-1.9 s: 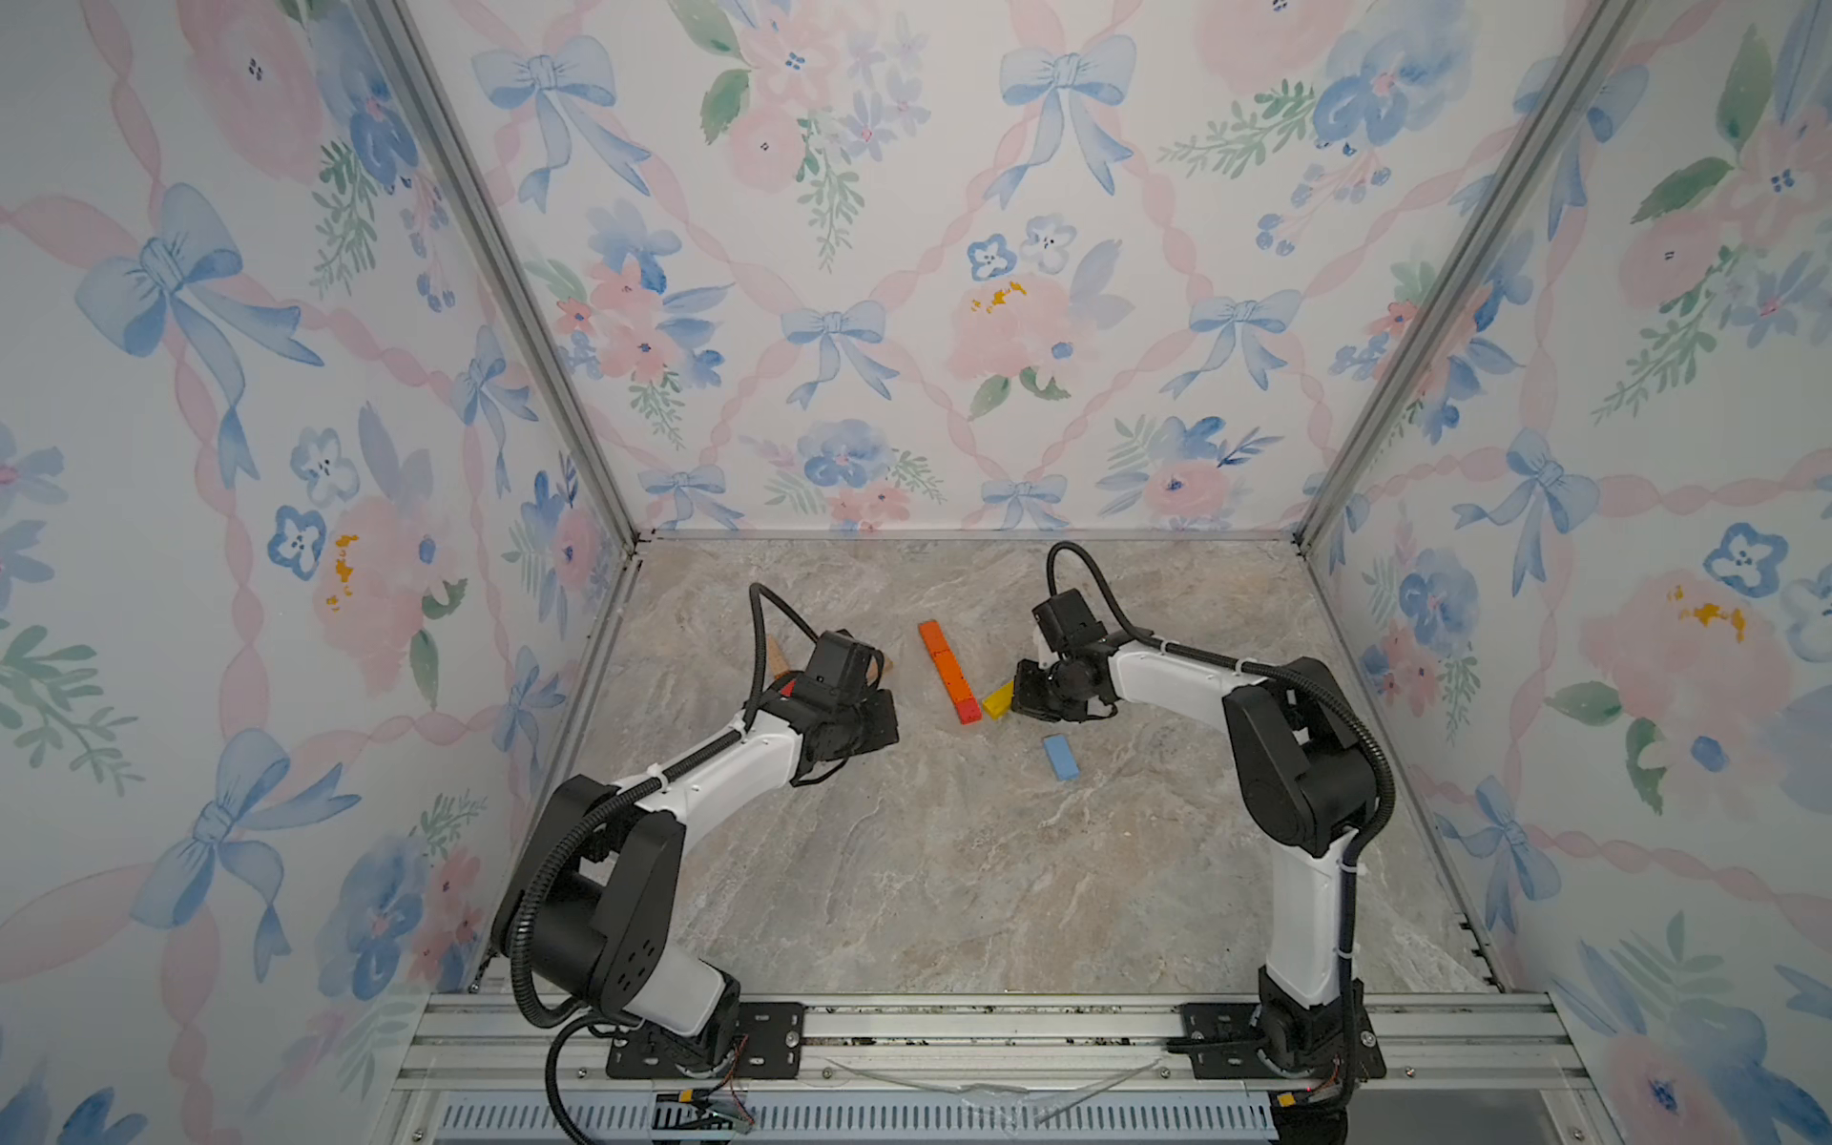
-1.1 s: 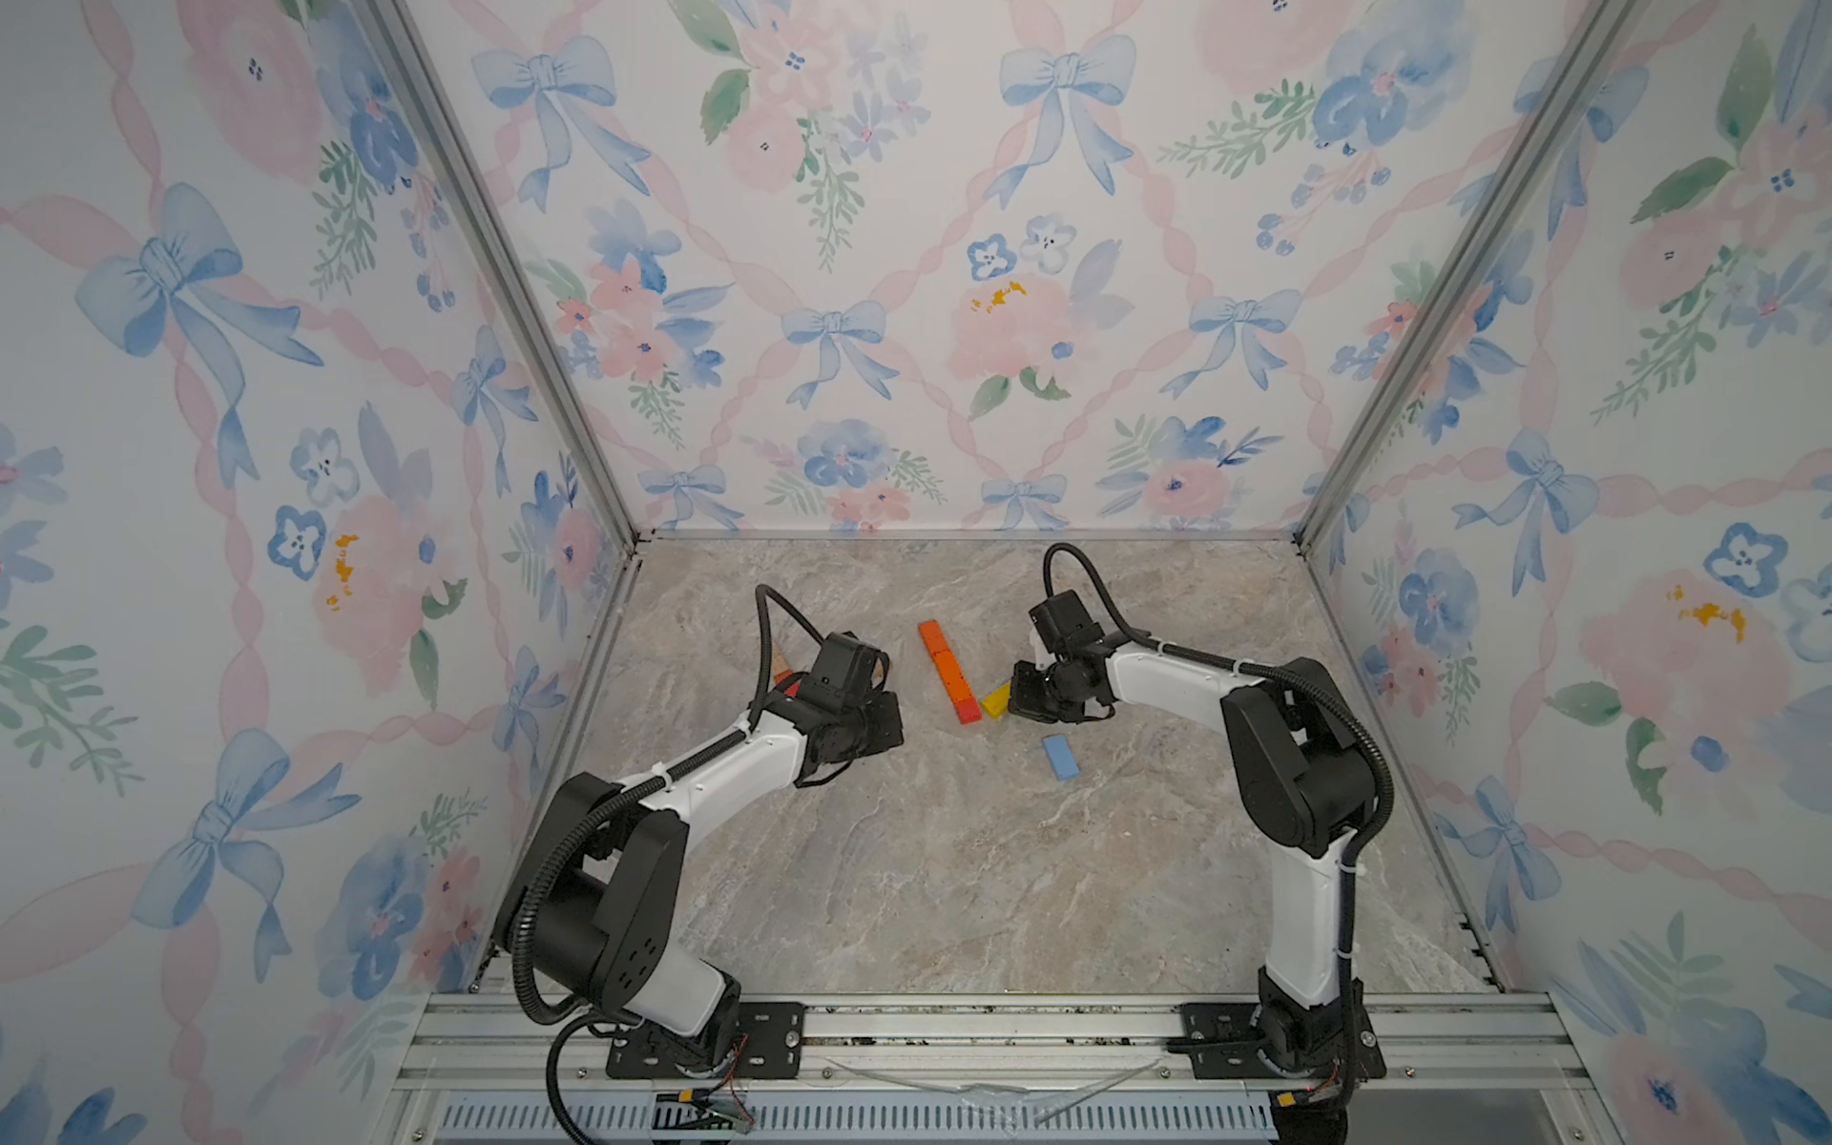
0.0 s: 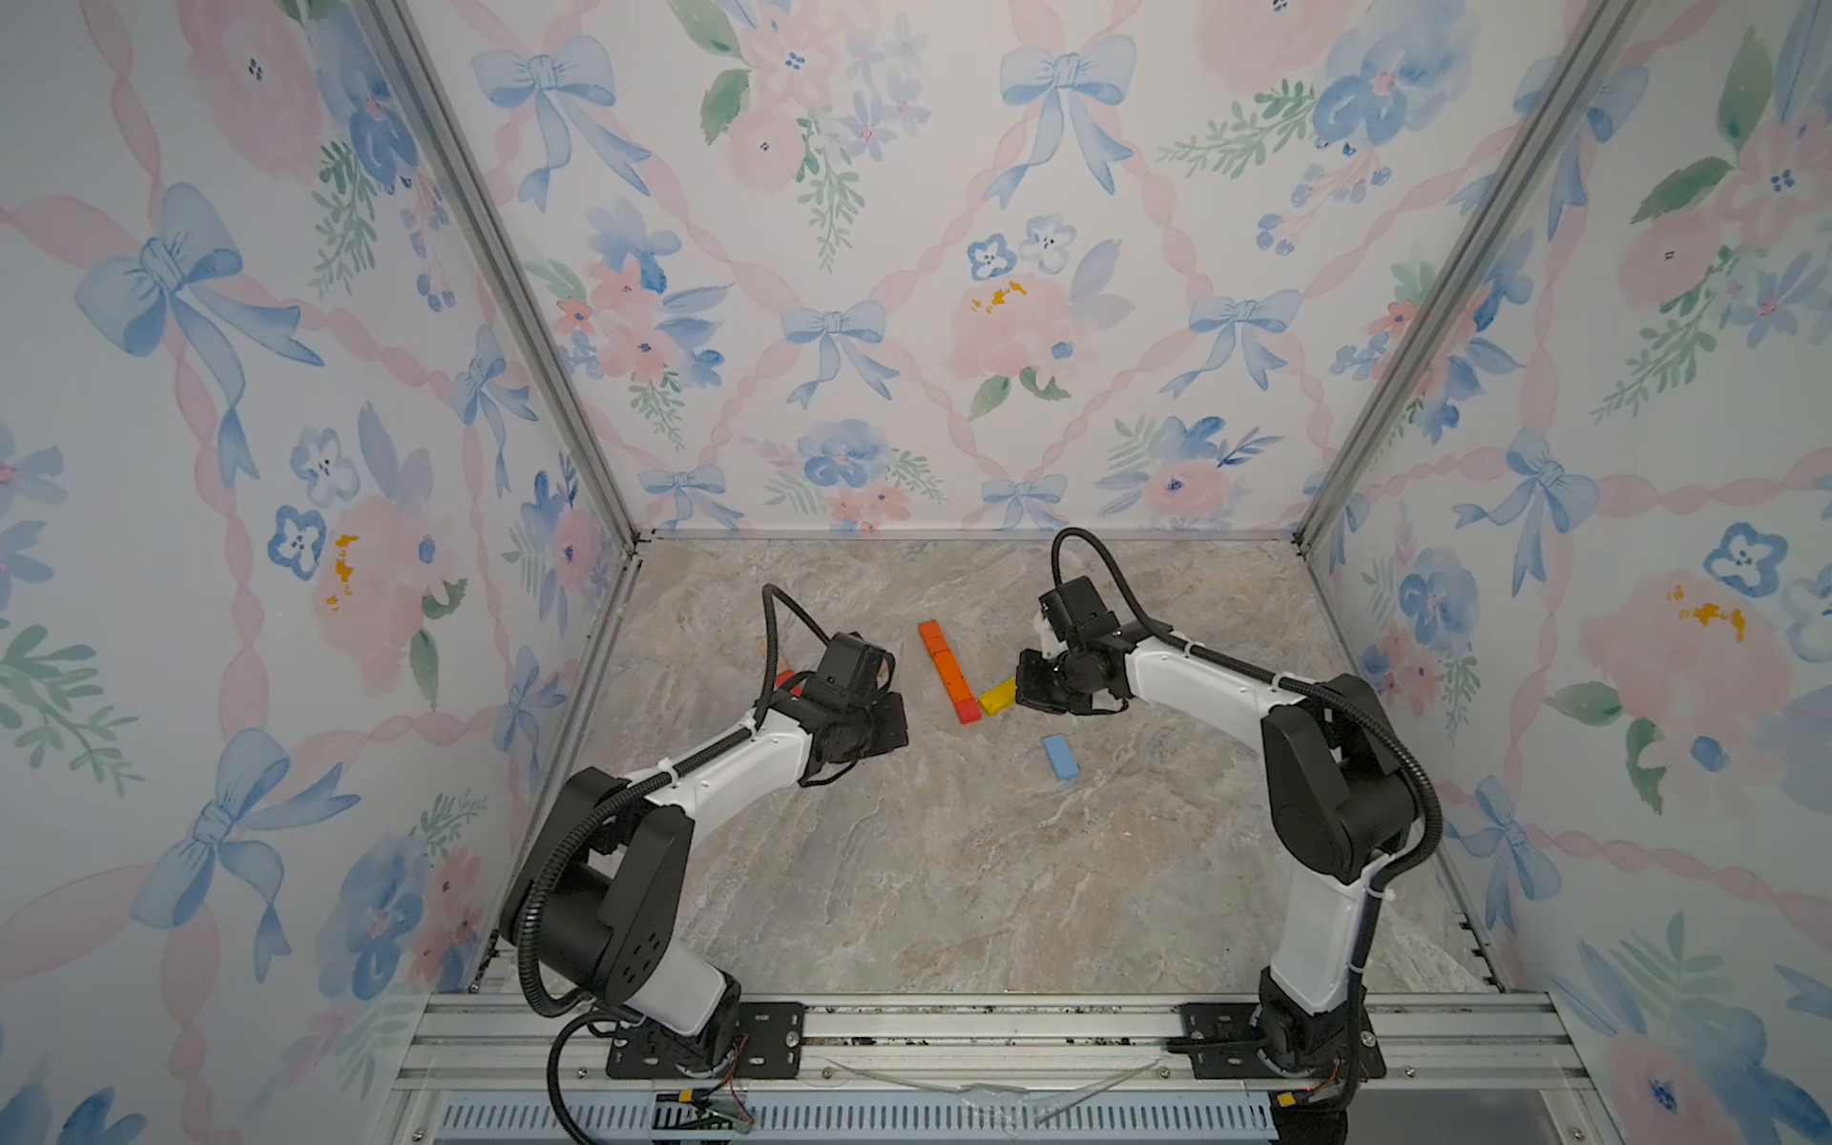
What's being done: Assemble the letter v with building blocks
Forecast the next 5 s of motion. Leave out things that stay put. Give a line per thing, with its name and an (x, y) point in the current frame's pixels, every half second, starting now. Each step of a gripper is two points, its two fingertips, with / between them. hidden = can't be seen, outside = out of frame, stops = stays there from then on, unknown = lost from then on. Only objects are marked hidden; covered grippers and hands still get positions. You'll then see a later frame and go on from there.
robot's left gripper: (895, 731)/(895, 730) (906, 731)/(913, 729) (911, 729)/(918, 727) (912, 731)/(918, 729) (914, 731)/(920, 730) (914, 732)/(920, 730) (916, 739)/(922, 737) (919, 742)/(923, 741) (937, 737)/(939, 736) (948, 736)/(949, 736) (952, 734)/(953, 733)
robot's right gripper: (1018, 696)/(1023, 697) (1034, 671)/(1067, 682) (1015, 659)/(1052, 672) (1006, 660)/(1043, 673) (999, 665)/(1033, 677) (1003, 670)/(1030, 678) (1009, 674)/(1031, 681) (1014, 678)/(1032, 683) stops

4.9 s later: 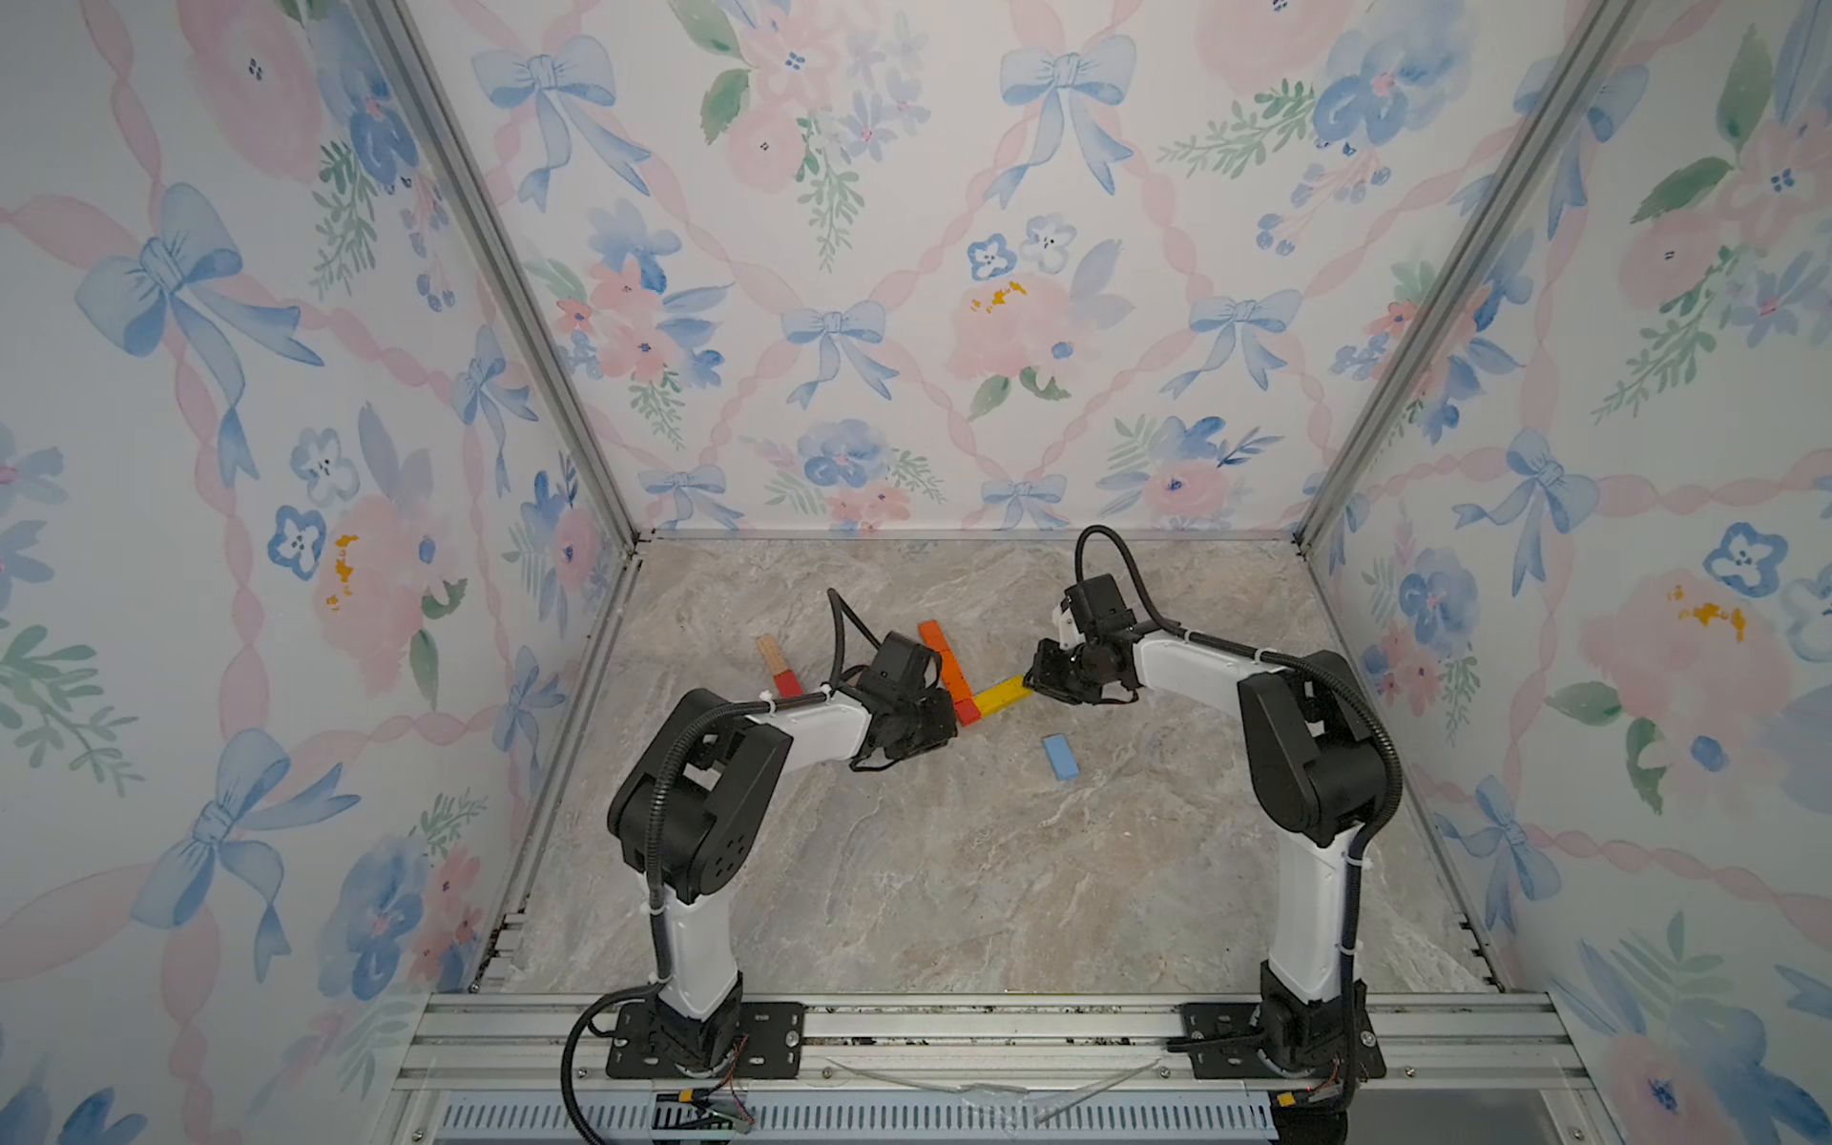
light blue block: (1059, 756) (1059, 756) (1059, 756) (1059, 756) (1059, 756) (1059, 756) (1059, 756) (1065, 750) (1072, 743) (1074, 725) (1069, 690)
robot's left gripper: (952, 732)/(952, 732) (955, 731)/(955, 731) (958, 726)/(958, 726) (960, 724)/(960, 724) (958, 723)/(958, 723) (936, 700)/(936, 700) (914, 703)/(915, 703) (911, 707)/(911, 706) (907, 707)/(907, 707) (897, 713)/(898, 712) (891, 711)/(892, 711)
robot's right gripper: (1023, 683)/(1037, 688) (1035, 684)/(1053, 690) (1044, 688)/(1062, 695) (1045, 689)/(1063, 696) (1049, 685)/(1077, 695) (1035, 724)/(1081, 730) (1039, 752)/(1087, 755) (1048, 759)/(1079, 761) (1055, 754)/(1075, 758) (1072, 702)/(1089, 713) (1068, 667)/(1081, 681)

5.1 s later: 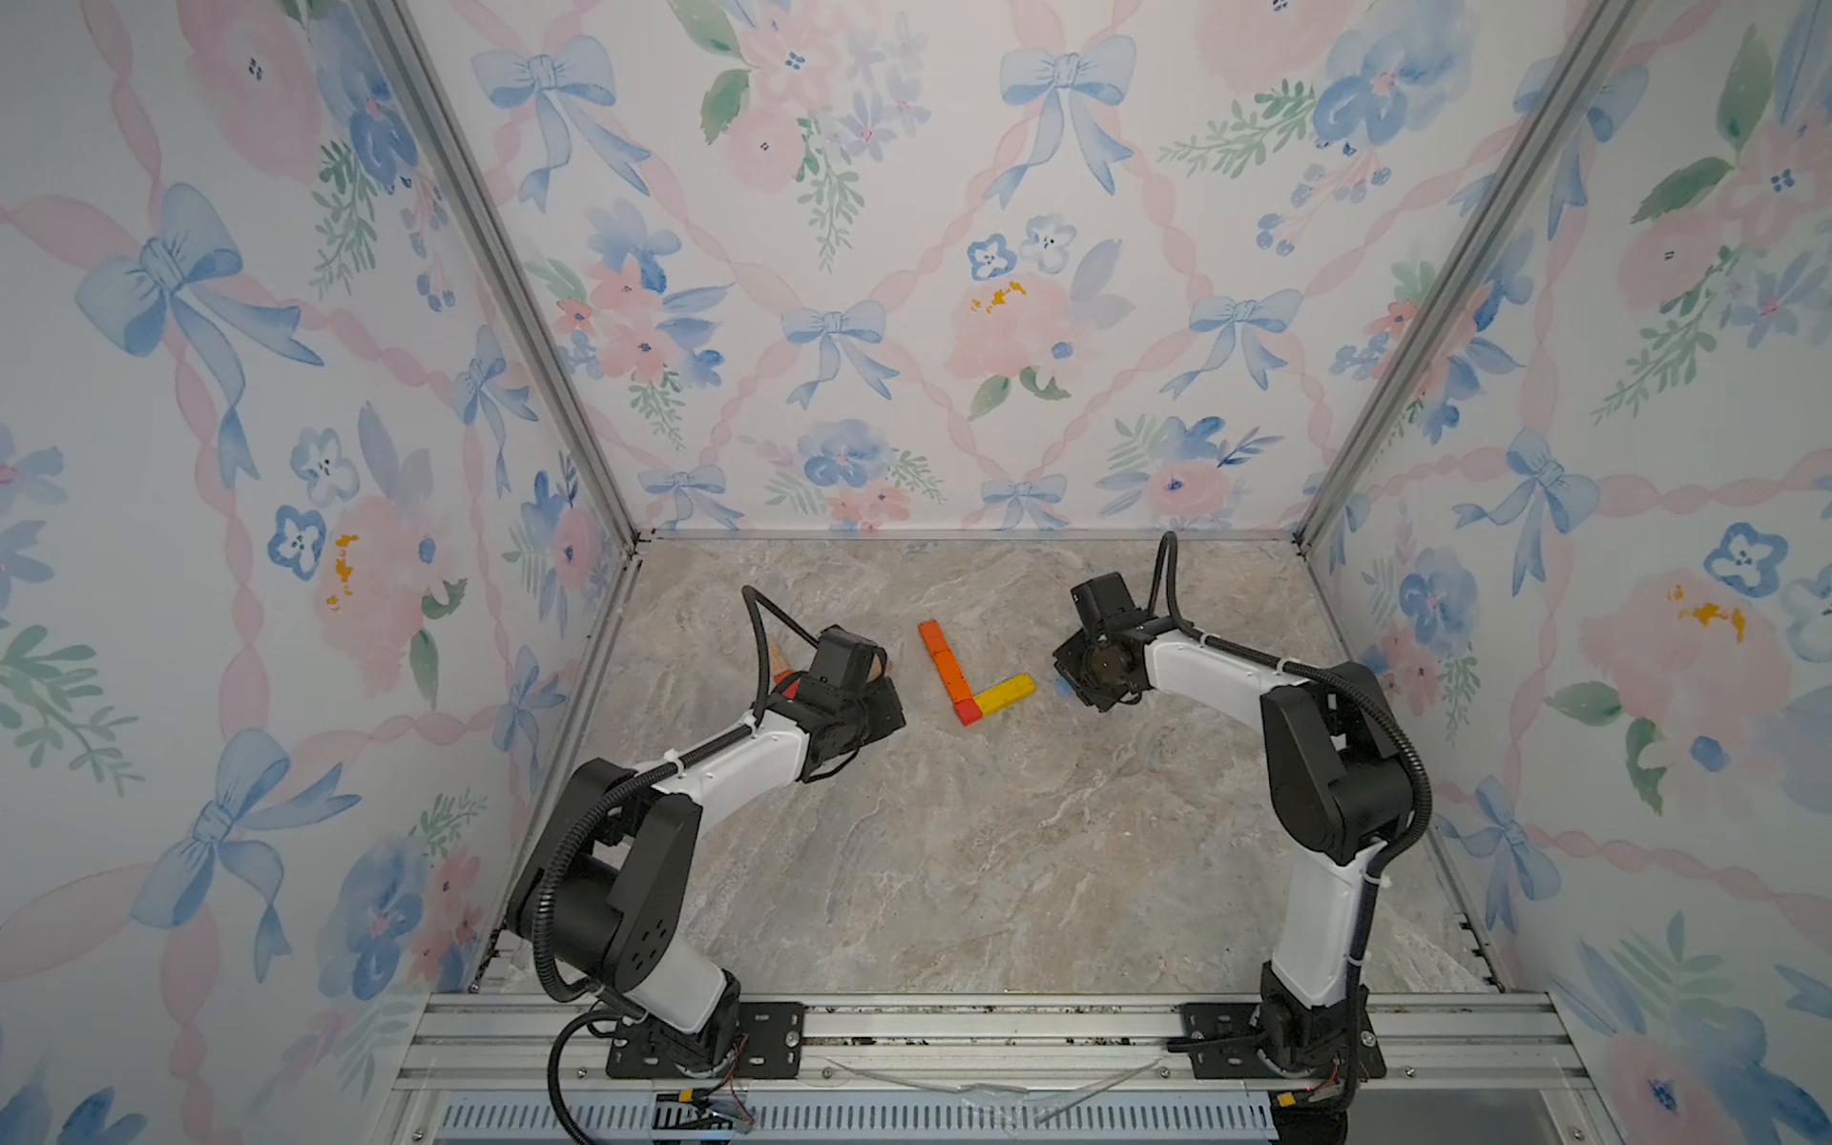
robot's left gripper: (890, 713)/(891, 712) (881, 713)/(882, 713) (873, 720)/(874, 720) (869, 719)/(870, 718) (867, 722)/(868, 721) (894, 660)/(914, 653) (990, 614)/(1027, 622) (1030, 628)/(1062, 647) (1037, 649)/(1063, 665) (1048, 663)/(1064, 673) (1051, 665)/(1063, 675)
robot's right gripper: (1065, 669)/(1078, 684) (1055, 660)/(1066, 676) (1046, 664)/(1057, 680) (1042, 658)/(1054, 679) (1033, 643)/(1051, 677) (1078, 633)/(1096, 676) (1145, 639)/(1165, 685) (1168, 673)/(1192, 720) stops

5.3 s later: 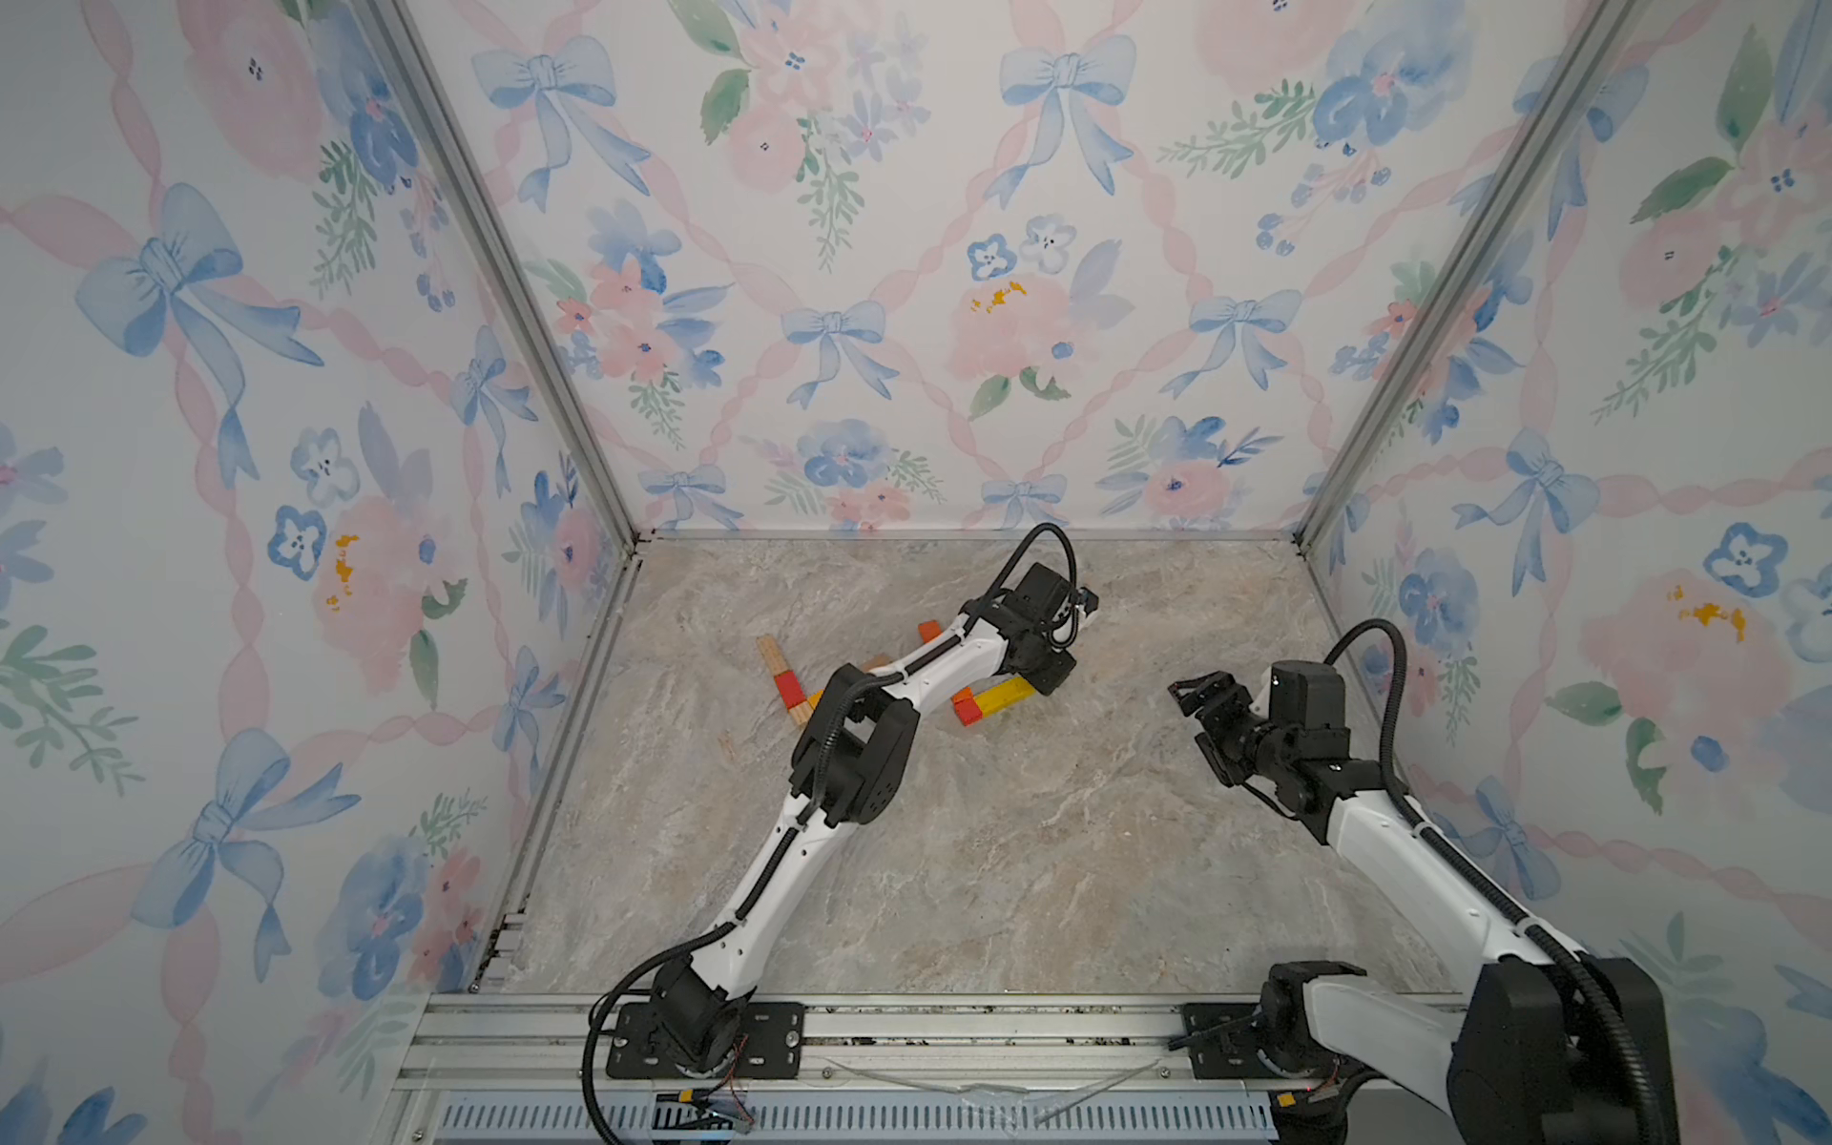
robot's left gripper: (1054, 666)/(1066, 677) (1056, 668)/(1067, 679) (1054, 670)/(1065, 682) (1045, 665)/(1068, 690) (1050, 631)/(1085, 662) (982, 531)/(1024, 541) (915, 607)/(958, 609) (900, 628)/(943, 626) stops
robot's right gripper: (1173, 688)/(1198, 735) (1170, 690)/(1194, 738) (1168, 688)/(1192, 735) (1165, 688)/(1189, 735) (1149, 677)/(1177, 722) (1095, 637)/(1126, 669) (1053, 628)/(1086, 653) (1040, 645)/(1072, 666) (1040, 650)/(1069, 668) stops

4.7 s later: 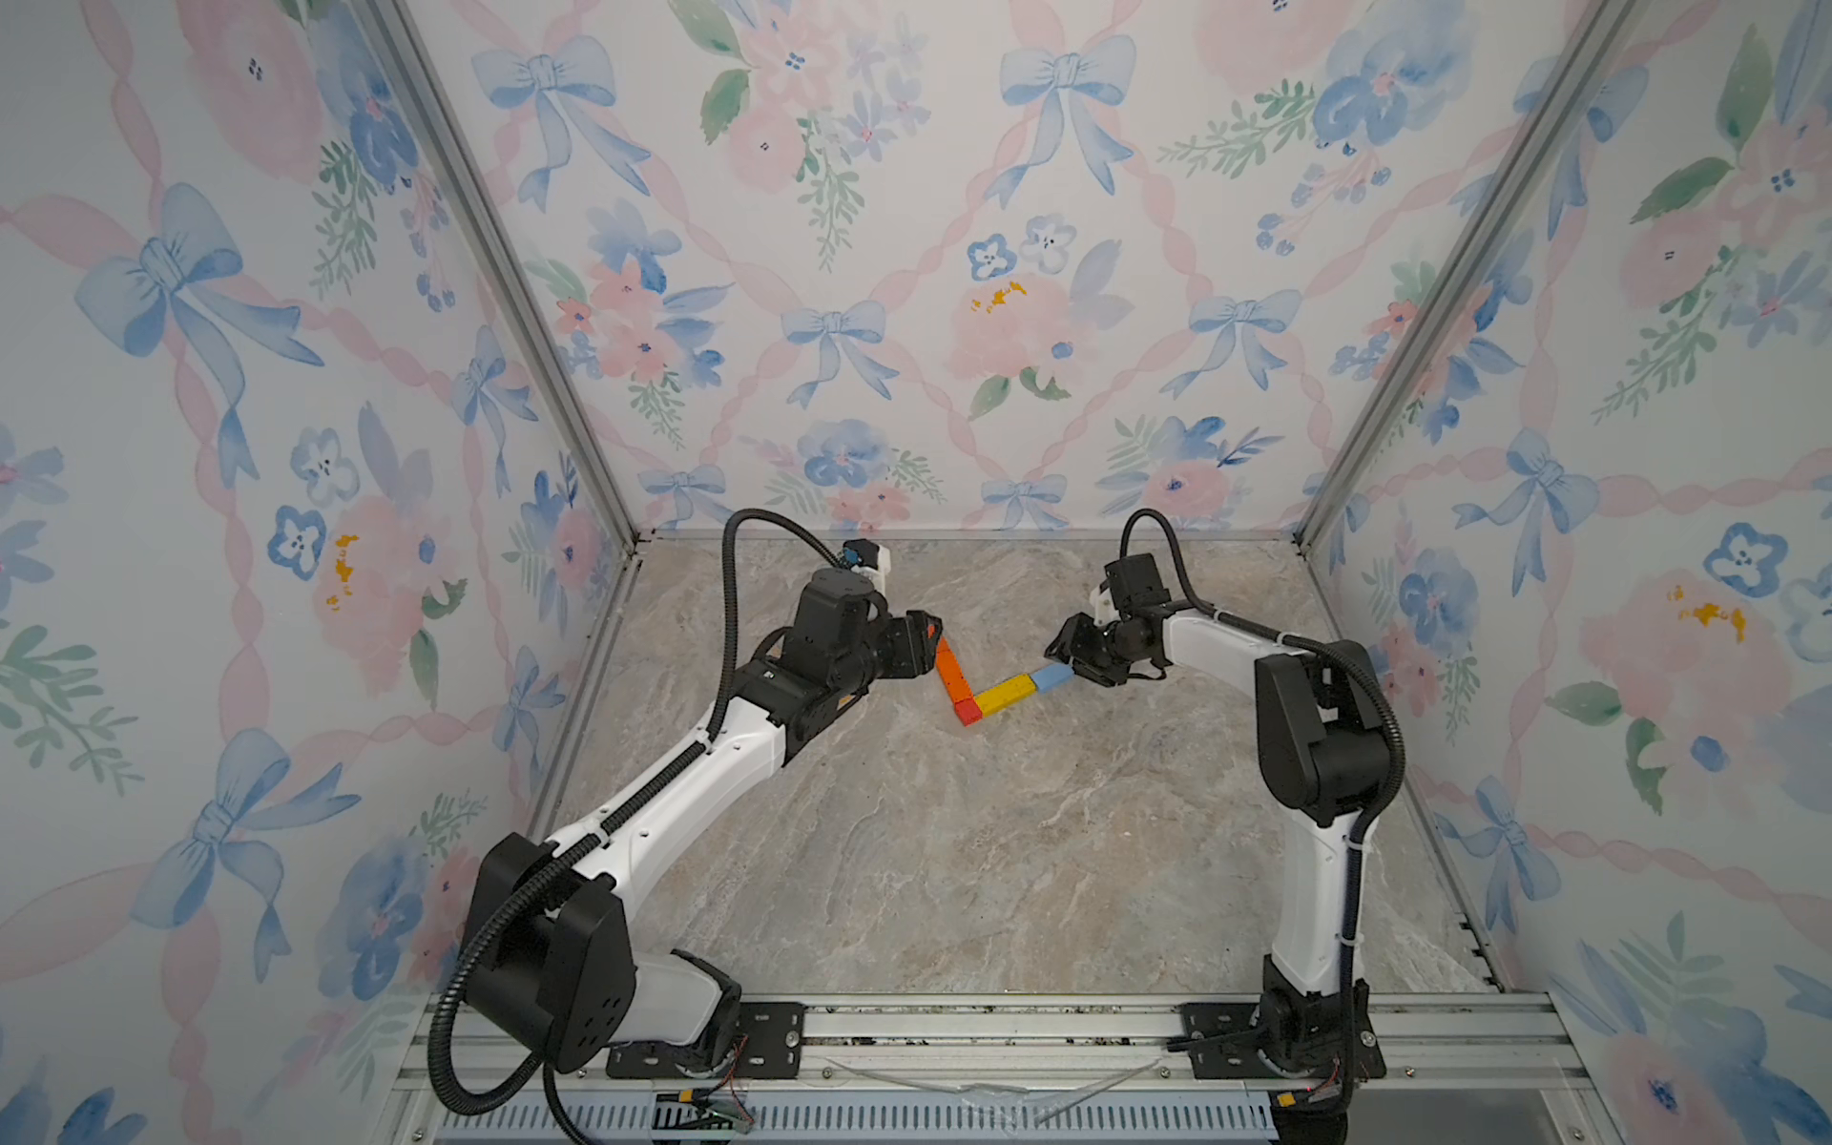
robot's left gripper: (898, 628)/(940, 625) (898, 629)/(940, 627) (898, 631)/(940, 629) (897, 632)/(939, 629) (900, 634)/(935, 631) (916, 689)/(916, 689) (915, 720)/(915, 720) stops
robot's right gripper: (1045, 655)/(1071, 670) (1050, 659)/(1072, 672) (1053, 662)/(1070, 673) (1055, 664)/(1070, 674) (1060, 666)/(1090, 685) (1080, 711)/(1082, 712) (1065, 703)/(1066, 704) (1059, 691)/(1061, 692) stops

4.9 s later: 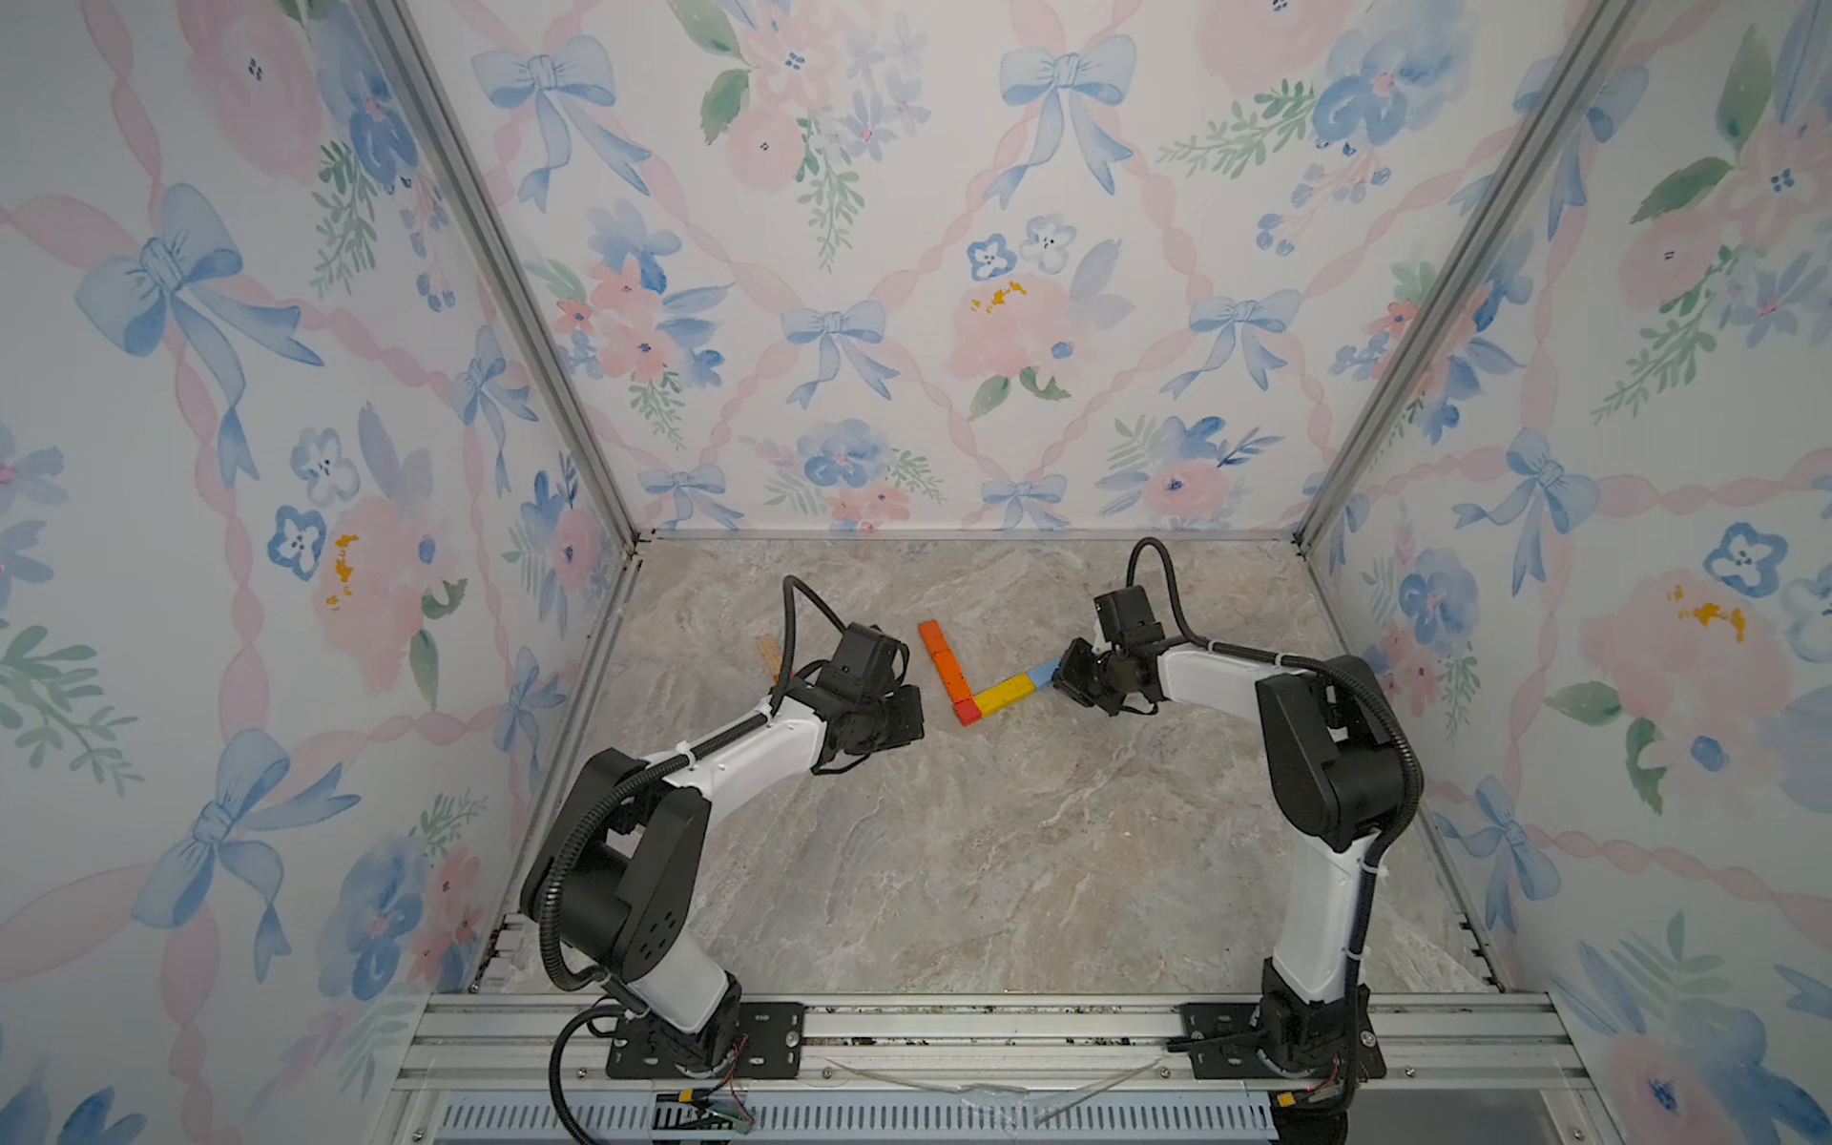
robot's left gripper: (915, 725)/(915, 725) (915, 729)/(915, 729) (926, 749)/(926, 749) (941, 749)/(941, 749) (952, 738)/(952, 738) (959, 728)/(959, 728) (960, 725)/(960, 725) (959, 724)/(959, 724) (935, 689)/(935, 689) (739, 664)/(809, 644) (674, 716)/(749, 695)
robot's right gripper: (1055, 686)/(1056, 686) (1048, 688)/(1049, 688) (1066, 707)/(1066, 708) (1082, 703)/(1083, 704) (1097, 706)/(1098, 707) (1099, 708)/(1101, 709) (1101, 708)/(1102, 708) (1102, 706)/(1103, 707) (1123, 690)/(1124, 691) (1196, 649)/(1240, 672) (1204, 683)/(1272, 706)

